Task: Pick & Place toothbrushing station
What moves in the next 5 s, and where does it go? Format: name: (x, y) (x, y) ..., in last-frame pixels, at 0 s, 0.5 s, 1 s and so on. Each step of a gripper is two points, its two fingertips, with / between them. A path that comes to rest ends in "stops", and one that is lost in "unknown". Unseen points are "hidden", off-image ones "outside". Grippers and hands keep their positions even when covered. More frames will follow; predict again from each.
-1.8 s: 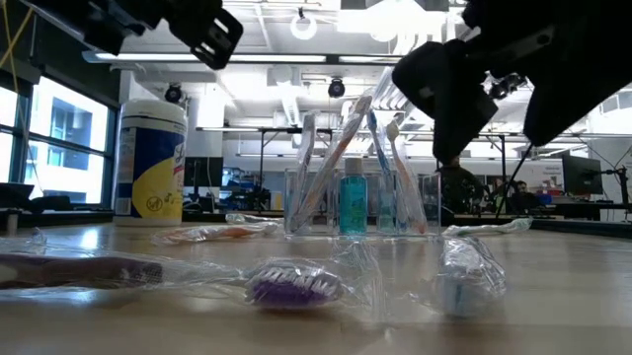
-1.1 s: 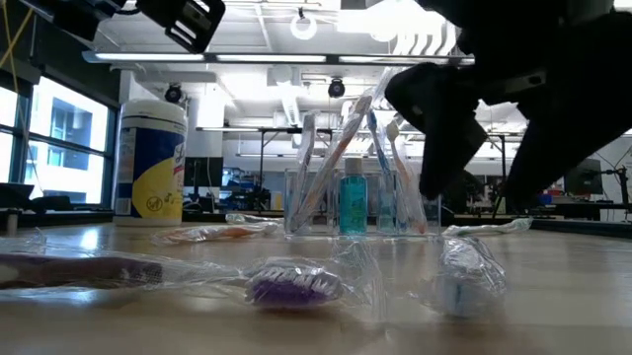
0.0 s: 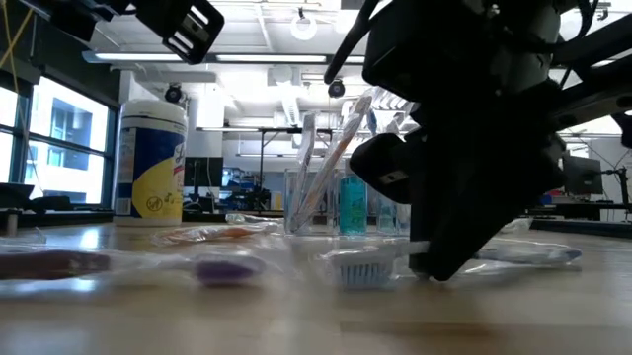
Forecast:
blue wrapped toothbrush: (450, 258) (499, 180) (579, 35) (569, 45) (532, 43) (462, 54) (424, 52) (409, 72) (397, 97) (385, 122) (391, 130)
robot's left gripper: outside outside outside outside (194, 2)/outside (211, 19)/outside (213, 22)/outside (198, 10)/outside (195, 6)/outside outside outside
robot's right gripper: (444, 281)/(437, 280) (458, 178)/(454, 178) outside (522, 20)/(521, 21) outside outside (411, 7)/(410, 9) (399, 9)/(399, 11) (354, 65)/(354, 66) (364, 86)/(365, 87) (371, 87)/(372, 88)

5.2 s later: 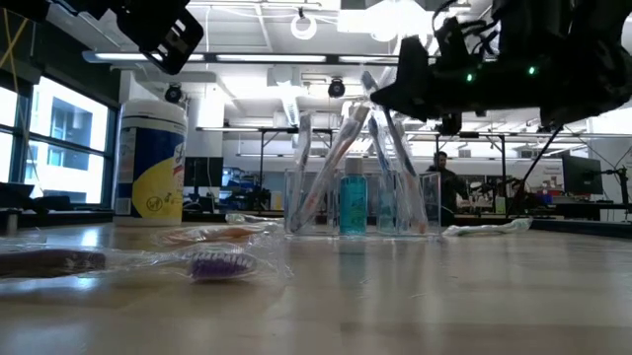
blue wrapped toothbrush: (393, 137) (395, 151) (405, 152) (402, 152) (400, 153) (397, 157) stops
robot's left gripper: outside outside outside outside outside outside (187, 2)/outside (207, 5)/outside outside outside (188, 5)/outside
robot's right gripper: (371, 96)/(373, 97) (373, 118)/(374, 119) (380, 116)/(382, 118) (373, 117)/(375, 119) (374, 114)/(376, 116) (380, 108)/(396, 114) (434, 47)/(450, 55) (474, 9)/(490, 20) outside (423, 74)/(433, 68) (467, 105)/(468, 104)

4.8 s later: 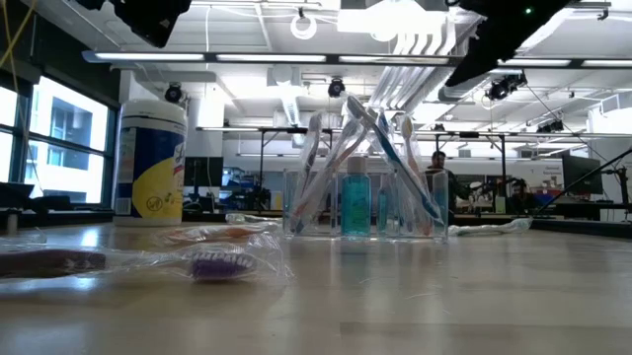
green wrapped toothbrush: (487, 228) (487, 228) (487, 228) (488, 228) (494, 221) (506, 204) (497, 126) (452, 39) hidden hidden hidden
robot's left gripper: (187, 5)/outside (209, 23)/outside (222, 49)/(205, 23) (223, 55)/(206, 33) (222, 58)/(204, 38) (220, 59)/(202, 38) (224, 55)/(209, 33) (232, 29)/outside outside outside outside
robot's right gripper: (445, 85)/(449, 82) (487, 151)/(485, 149) (503, 200)/(494, 197) (509, 231)/(494, 228) (506, 240)/(503, 240) (521, 214)/(521, 214) (512, 132)/(512, 132) (449, 35)/(449, 35) outside outside outside

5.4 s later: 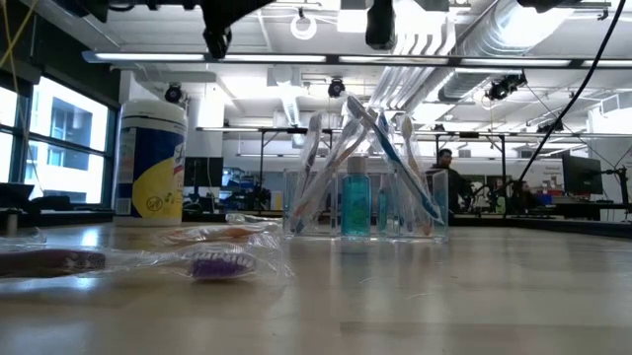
green wrapped toothbrush: hidden hidden hidden hidden hidden hidden (279, 5) (265, 8) (276, 29) (307, 66) (311, 87)
robot's left gripper: outside outside outside outside outside outside outside outside outside (331, 20)/(330, 19) (332, 47)/(332, 46)
robot's right gripper: outside outside outside outside outside outside outside outside (440, 18)/(440, 19) (434, 39)/(434, 39) (431, 45)/(431, 45)

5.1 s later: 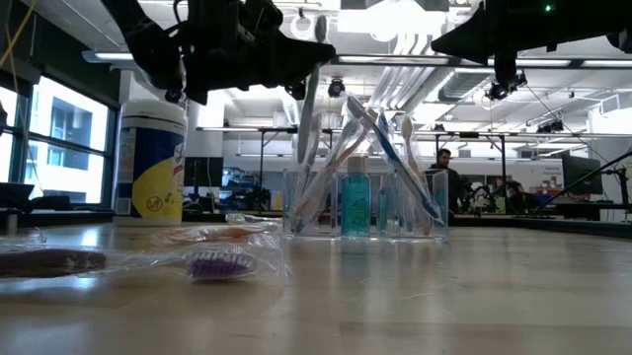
green wrapped toothbrush: (312, 91) (312, 110) (293, 122) (298, 146) (300, 153) (301, 157) (304, 159) (307, 162) stops
robot's left gripper: (333, 51)/(332, 51) (333, 71)/(332, 70) (315, 84)/(314, 84) (321, 107)/(320, 106) (321, 122)/(320, 120) (322, 124)/(321, 122) (325, 128)/(324, 127) (325, 143)/(322, 138) (326, 145)/(322, 134) (327, 143)/(322, 132) (313, 133)/(309, 122)
robot's right gripper: (431, 45)/(431, 45) (426, 53)/(426, 53) (425, 49)/(425, 49) (425, 49)/(425, 49) (425, 50)/(425, 50) (424, 49)/(424, 49) (423, 54)/(424, 59) stops

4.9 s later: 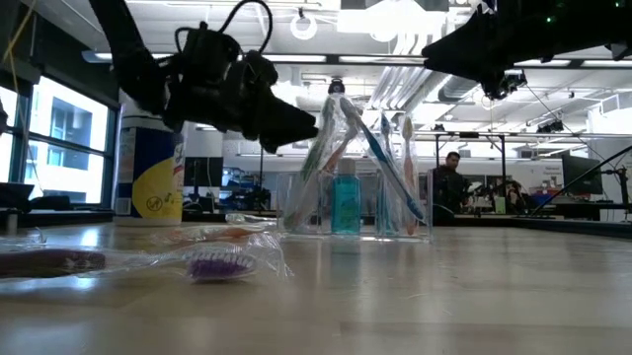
robot's left gripper: (318, 134)/(313, 123) (296, 112)/(293, 103) (283, 113)/(281, 113) (284, 143)/(279, 141) (296, 161)/(290, 160) (297, 167)/(291, 167) (300, 173)/(296, 173) (299, 173)/(295, 172) (299, 174)/(295, 173) (298, 193)/(294, 192) (298, 195)/(292, 195)
robot's right gripper: (421, 53)/(423, 63) (422, 58)/(424, 67) (422, 59)/(423, 68) (424, 53)/(422, 64) (425, 60)/(423, 70) (425, 62)/(424, 71) (425, 63)/(424, 72) (426, 64)/(424, 73) (426, 64)/(424, 74) (422, 78)/(421, 86) (422, 79)/(421, 87)

